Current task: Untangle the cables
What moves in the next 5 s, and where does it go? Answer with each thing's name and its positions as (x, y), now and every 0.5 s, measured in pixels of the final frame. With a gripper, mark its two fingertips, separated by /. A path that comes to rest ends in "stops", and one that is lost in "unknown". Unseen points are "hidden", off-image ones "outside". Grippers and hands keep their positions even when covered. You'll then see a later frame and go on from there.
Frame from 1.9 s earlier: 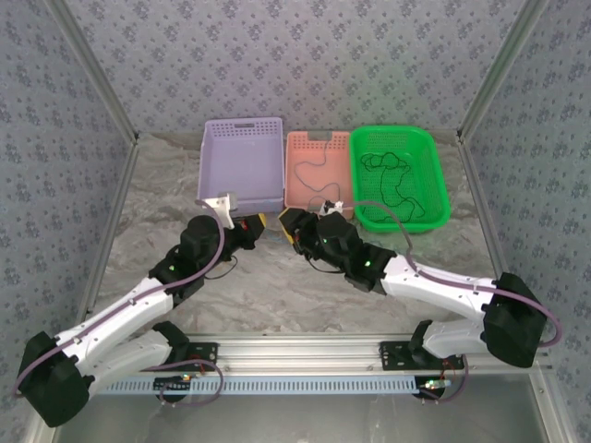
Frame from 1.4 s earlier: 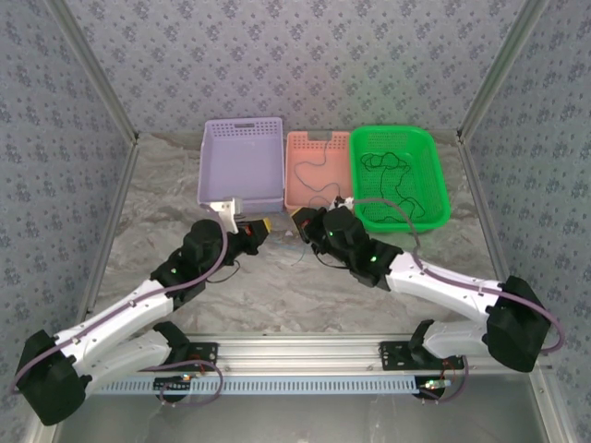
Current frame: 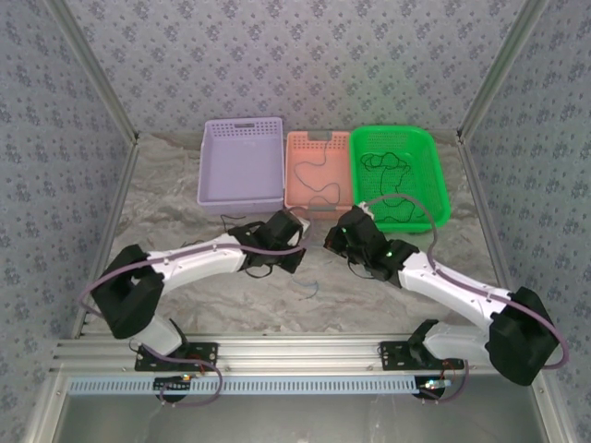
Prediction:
short blue cable: (307, 288) (320, 275) (332, 262) (334, 259) (335, 258) (339, 252) (338, 240) (324, 201) (312, 170) (314, 175) (315, 181)
robot's left gripper: (297, 256)/(297, 256) (300, 260)/(312, 266) (333, 291)/(346, 303) (354, 285)/(364, 297) (362, 287)/(364, 290) (333, 296)/(333, 296) (328, 290)/(328, 290) (315, 260)/(315, 260) (307, 195)/(307, 195) (310, 192)/(310, 192) (308, 190)/(308, 190)
robot's right gripper: (331, 235)/(331, 235) (351, 227)/(352, 227) (357, 226)/(357, 227) (357, 228)/(358, 229) (357, 228)/(358, 228) (372, 195)/(372, 195) (401, 159)/(401, 160) (349, 132)/(350, 132) (334, 122)/(334, 122) (325, 140)/(326, 141) (328, 133)/(342, 140)

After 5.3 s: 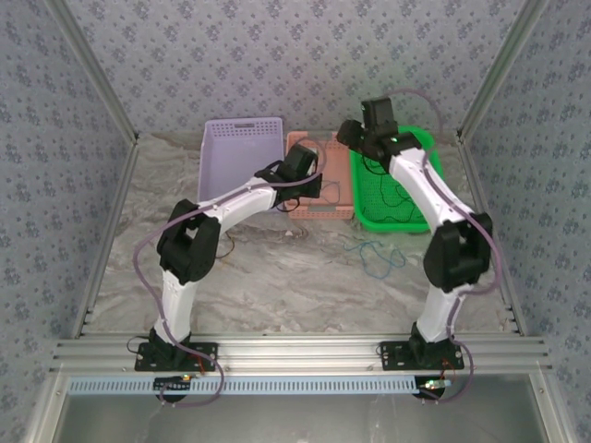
long blue cable: (375, 257) (375, 257) (375, 257) (375, 257) (371, 258) (363, 261) (355, 263) (353, 261) (350, 259) (350, 259) (346, 255)
robot's left gripper: (314, 184)/(314, 184) (310, 186)/(332, 188) (320, 238)/(342, 237) (330, 256)/(347, 251) (342, 245)/(342, 244) (333, 232)/(333, 232) (315, 239)/(315, 239) (310, 238)/(310, 238) stops
robot's right gripper: (345, 133)/(359, 140) (375, 194)/(390, 201) (391, 245)/(404, 253) (392, 251)/(405, 259) (391, 251)/(405, 259) (383, 257)/(396, 264) (355, 259)/(368, 264) (351, 269)/(361, 275) (362, 278)/(368, 290) (363, 277)/(367, 290) (365, 282)/(365, 283)

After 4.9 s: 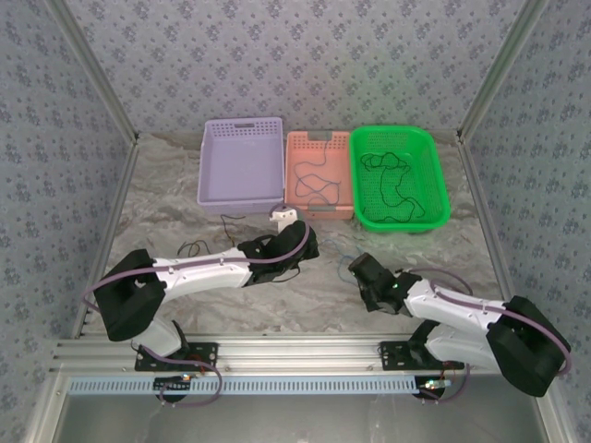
long blue cable: (349, 260) (332, 233) (324, 223) (324, 221) (320, 197) (315, 182) stops
robot's left gripper: (311, 238)/(311, 238) (296, 178)/(296, 178) (270, 117)/(270, 117) (272, 100)/(272, 100) (283, 102)/(283, 102) (296, 117)/(296, 117) (308, 138)/(308, 138) (299, 143)/(299, 143) (298, 134)/(306, 132) (278, 152)/(300, 148) (197, 196)/(217, 184)
robot's right gripper: (365, 284)/(366, 285) (357, 258)/(358, 258) (347, 262)/(348, 262) (331, 271)/(331, 271) (340, 193)/(341, 193) (338, 171)/(338, 171) (335, 172)/(336, 172) (327, 177)/(328, 177) (333, 179)/(337, 179) (331, 167)/(347, 167) (294, 209)/(310, 205)

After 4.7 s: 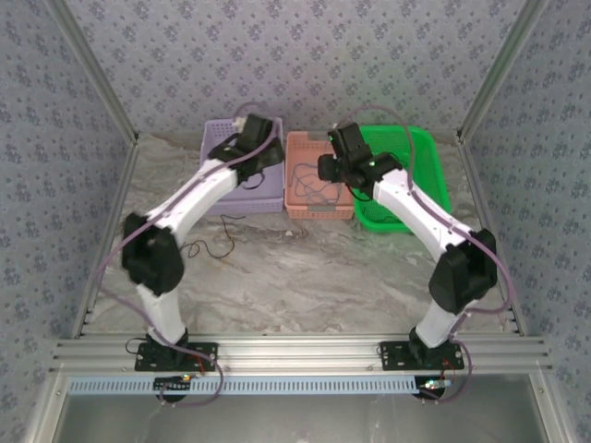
black cable: (211, 240) (211, 240) (211, 240) (212, 241) (215, 243) (240, 232) (329, 190) (344, 206) (345, 239) (354, 259) (357, 258)
robot's left gripper: (252, 156)/(274, 149) (176, 244)/(194, 230) (166, 275)/(180, 254) (184, 278)/(195, 259) (208, 275)/(216, 262) (205, 262)/(205, 262) (212, 261)/(212, 261) (219, 238)/(233, 227) (261, 241)/(275, 238) (298, 262)/(310, 262) (321, 260)/(330, 262)
robot's right gripper: (325, 166)/(341, 166) (270, 234)/(286, 228) (223, 232)/(240, 226) (225, 223)/(225, 223) (229, 224)/(230, 224) (255, 213)/(255, 213) (350, 149)/(350, 149) (367, 155)/(368, 155) (357, 207)/(358, 207) (378, 227)/(378, 228) (381, 227)/(382, 228)

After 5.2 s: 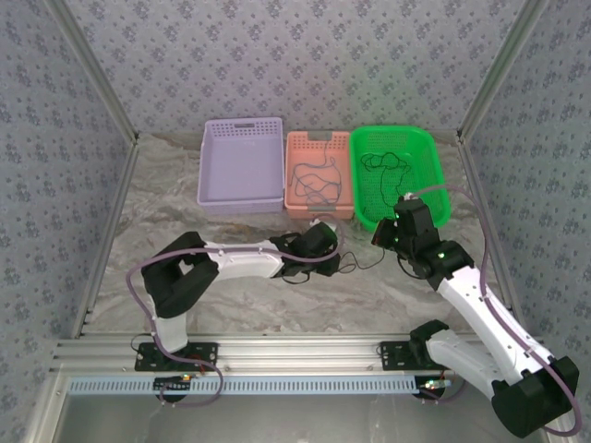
black cable: (357, 258) (360, 256) (361, 253) (356, 251) (342, 242) (341, 225) (340, 221) (356, 205) (390, 177) (402, 173) (400, 179)
robot's left gripper: (326, 259)/(335, 261) (326, 260)/(334, 262) (329, 251)/(334, 252) (316, 253)/(316, 253) (289, 247)/(289, 247) (256, 252)/(256, 252) (250, 251)/(250, 251) (261, 248)/(261, 248) (331, 213)/(331, 213) (375, 197)/(375, 197) (368, 205)/(389, 200)
robot's right gripper: (381, 227)/(382, 228) (384, 226)/(384, 227) (382, 228)/(383, 228) (387, 225)/(388, 225) (397, 218)/(397, 218) (425, 186)/(426, 186) (427, 180)/(428, 181) (430, 165)/(430, 165) (451, 117)/(451, 117) (441, 112)/(442, 112) (417, 125)/(418, 125)

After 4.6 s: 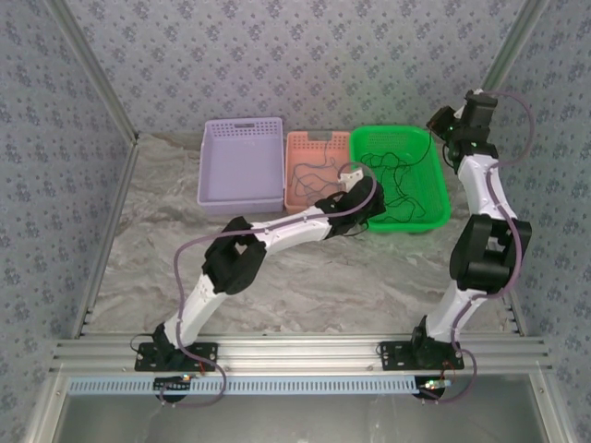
black cable: (403, 174) (399, 180) (396, 187) (392, 194) stops
yellow cable: hidden hidden hidden (232, 246) (232, 246) (232, 246) (232, 246) (234, 247) (270, 265) stops
robot's left gripper: (376, 199)/(376, 199) (368, 205)/(389, 200) (376, 184)/(397, 179) (284, 198)/(304, 190) (203, 241)/(218, 230) (208, 252)/(220, 244) (215, 244)/(227, 237) (229, 245)/(229, 245) (269, 259)/(269, 259) (269, 264)/(269, 264) (268, 264)/(268, 264)
robot's right gripper: (438, 115)/(438, 115) (416, 127)/(417, 127) (407, 140)/(408, 141) (400, 146)/(410, 154) (388, 144)/(400, 149) (317, 226)/(331, 224) (305, 237)/(318, 235) (300, 241)/(313, 238) (304, 253)/(318, 248) (295, 269)/(307, 262) (282, 261)/(295, 251)

